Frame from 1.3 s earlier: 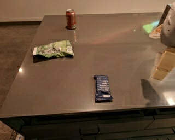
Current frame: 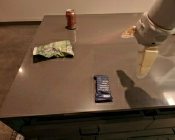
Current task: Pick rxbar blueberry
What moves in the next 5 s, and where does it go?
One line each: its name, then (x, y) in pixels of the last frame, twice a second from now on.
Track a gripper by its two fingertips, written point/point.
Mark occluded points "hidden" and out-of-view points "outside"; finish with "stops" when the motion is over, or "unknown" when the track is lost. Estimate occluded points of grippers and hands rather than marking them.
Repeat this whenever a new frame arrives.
blue rxbar blueberry bar: (103, 88) (103, 88) (103, 88) (103, 88) (103, 88) (103, 88) (103, 88) (103, 88) (102, 87) (96, 85) (95, 83)
robot gripper: (122, 36)/(139, 78) (109, 46)/(134, 84) (97, 56)/(129, 91) (86, 66)/(125, 97) (80, 74)/(120, 101) (78, 74)/(117, 98) (78, 74)/(116, 96) (81, 75)/(114, 94) (90, 81)/(110, 91) (90, 80)/(104, 88) (91, 77)/(103, 85)

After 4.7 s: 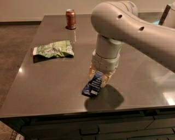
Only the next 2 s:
blue rxbar blueberry bar: (94, 84) (95, 82) (96, 75) (96, 66) (96, 57)
robot gripper: (90, 80)/(102, 87) (92, 76)/(104, 84) (93, 68)/(105, 77) (94, 59)/(106, 69) (95, 50)/(106, 60)

